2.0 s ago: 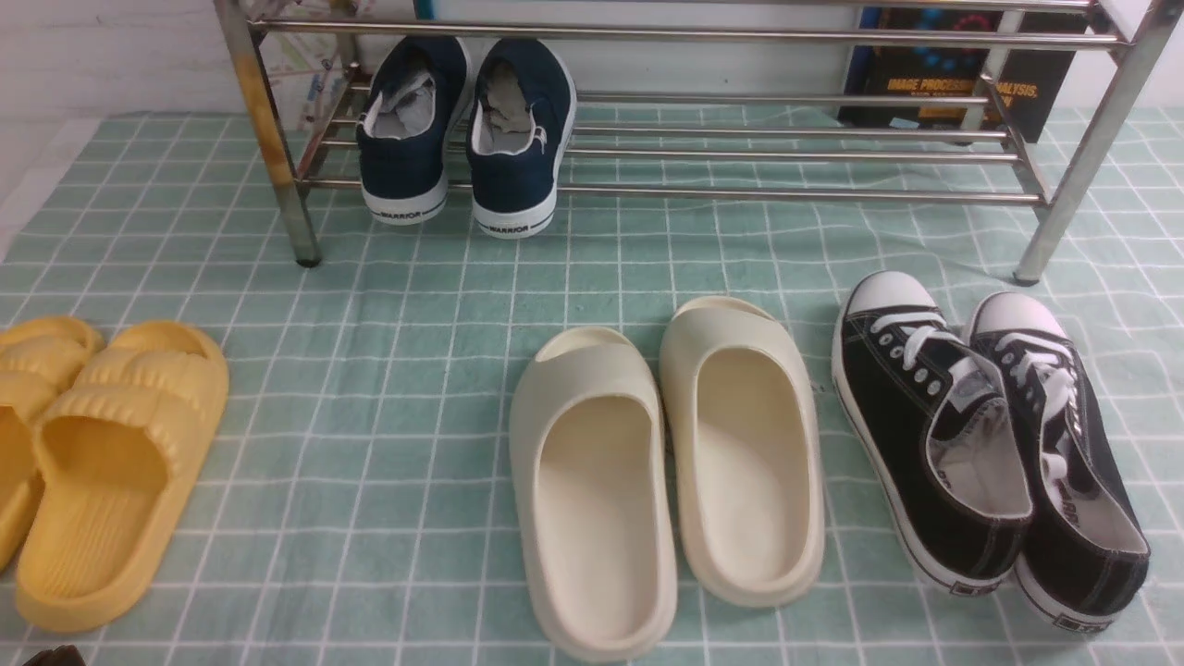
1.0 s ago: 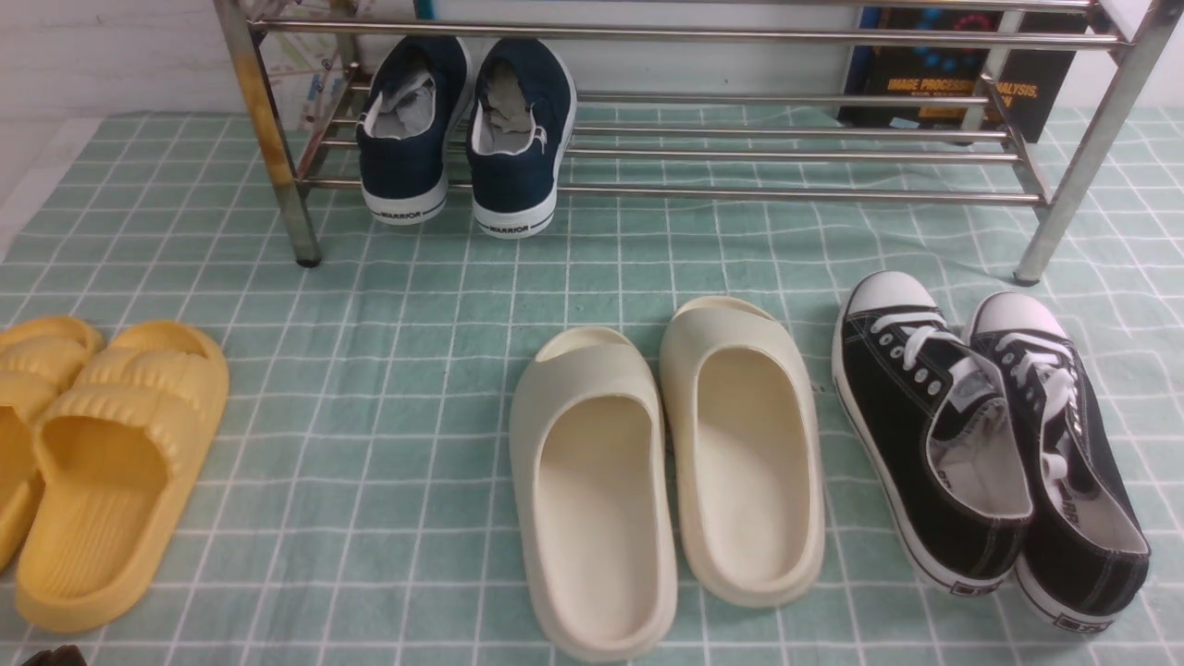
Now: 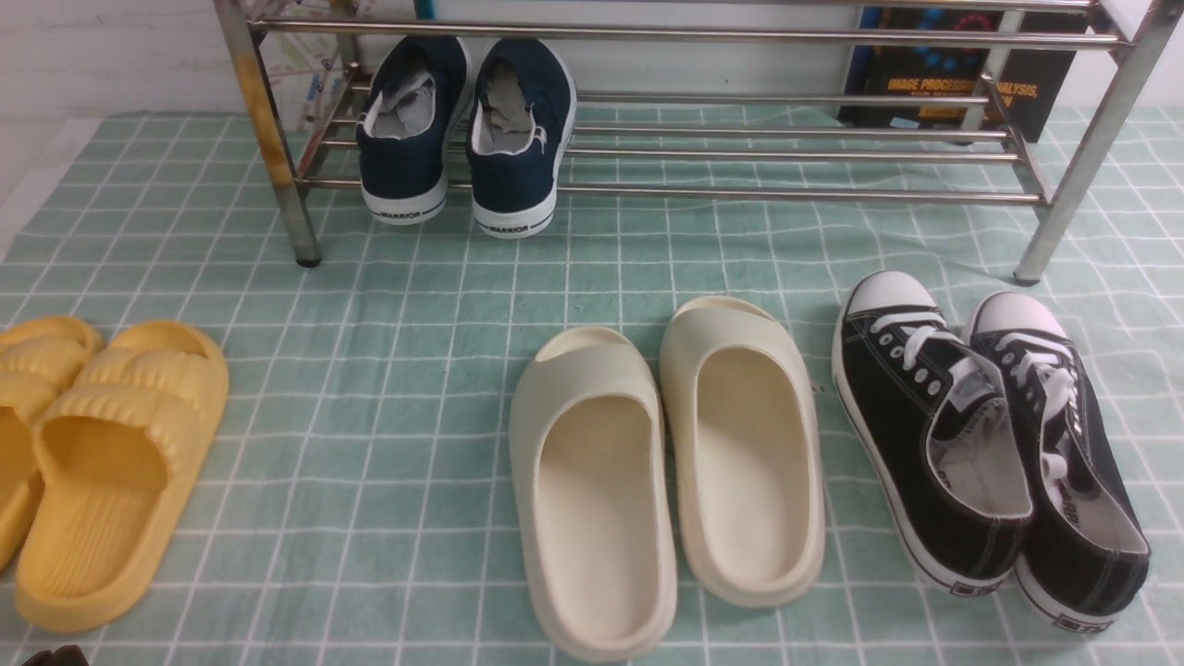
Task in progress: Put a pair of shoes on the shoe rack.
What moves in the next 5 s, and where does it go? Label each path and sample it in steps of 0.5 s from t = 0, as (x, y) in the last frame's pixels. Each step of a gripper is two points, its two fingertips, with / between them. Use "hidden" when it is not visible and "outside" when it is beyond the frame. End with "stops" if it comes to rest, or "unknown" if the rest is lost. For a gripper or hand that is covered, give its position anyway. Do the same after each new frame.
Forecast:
black canvas sneaker: (931, 435) (931, 435) (931, 435) (926, 373) (917, 270) (886, 179) (845, 154) (835, 155) (838, 143) (843, 128) (834, 131)
robot's right gripper: outside (1044, 378)/(1056, 372) (888, 517)/(967, 480) (923, 552)/(929, 549) (915, 401)/(919, 399) (863, 274)/(867, 273) (817, 235)/(820, 233) (804, 245)/(807, 244) (829, 208)/(831, 207) (828, 200)/(830, 198) (811, 200)/(825, 191)

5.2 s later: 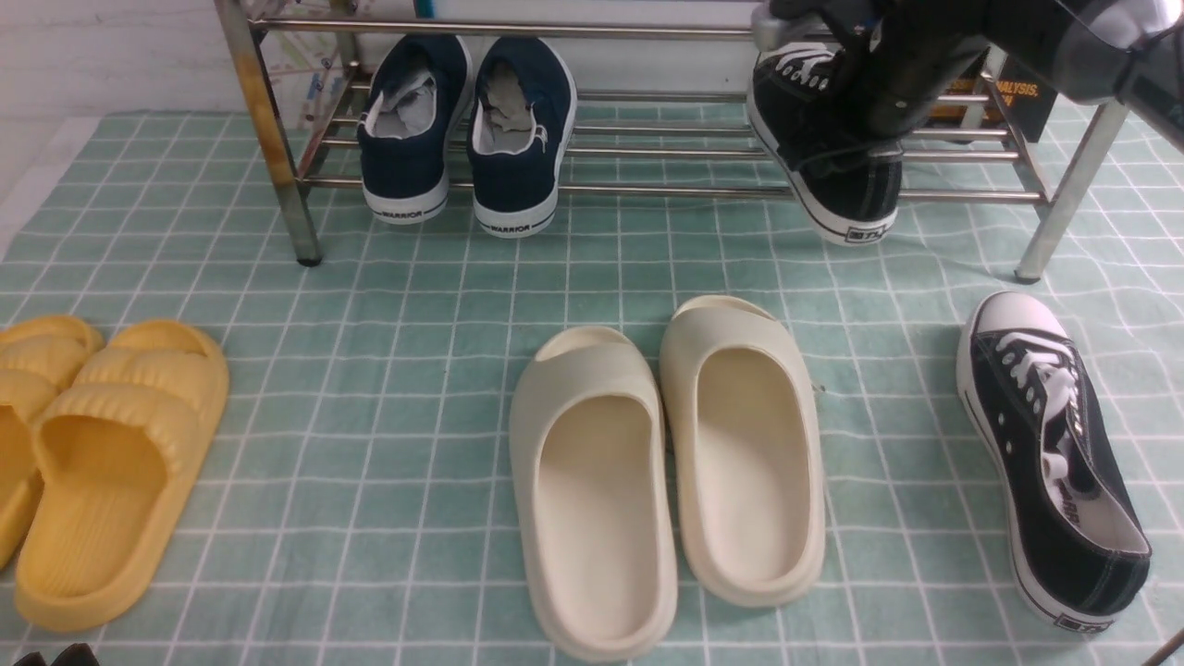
black canvas sneaker: (1054, 461) (1054, 461) (1054, 461) (1054, 461) (1054, 461) (1054, 461) (1054, 461) (1039, 372) (1019, 261) (991, 195) (948, 139)
robot's right gripper: (809, 172)/(843, 152) (869, 160)/(909, 139) (893, 258)/(894, 258) (838, 227)/(842, 225) (885, 221)/(959, 193) (1016, 409)/(1095, 381) (998, 553)/(1065, 533) (1036, 547)/(1041, 545) (1009, 355)/(1014, 353) (969, 265)/(973, 264) (935, 193)/(939, 192)

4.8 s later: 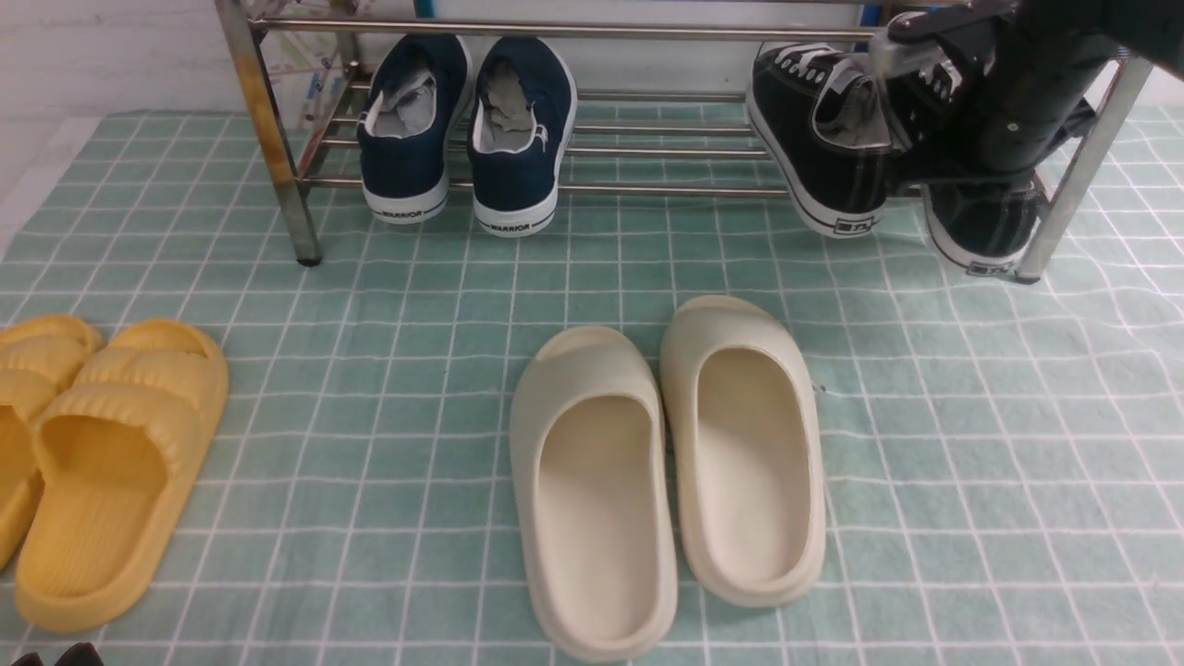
black canvas sneaker: (956, 146) (934, 128) stops
robot's right gripper: (939, 217)/(942, 216) (913, 188)/(917, 186) (895, 176)/(902, 174) (908, 119)/(971, 102) (1012, 57)/(1035, 53) (1139, 219)/(1139, 219) (995, 262)/(995, 262) (934, 235)/(934, 235) (954, 193)/(955, 193) (987, 162)/(988, 162) (1065, 133)/(1068, 133)

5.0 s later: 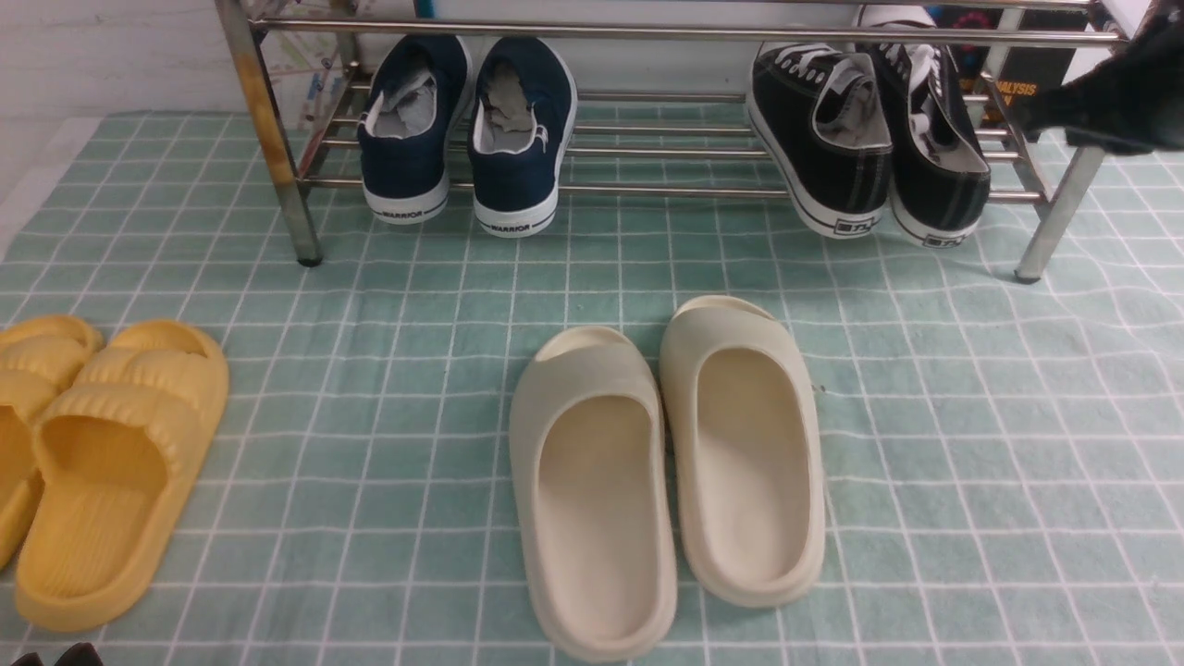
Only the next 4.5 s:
robot's right gripper: (1065, 133)/(1068, 133) outside outside outside outside outside stops

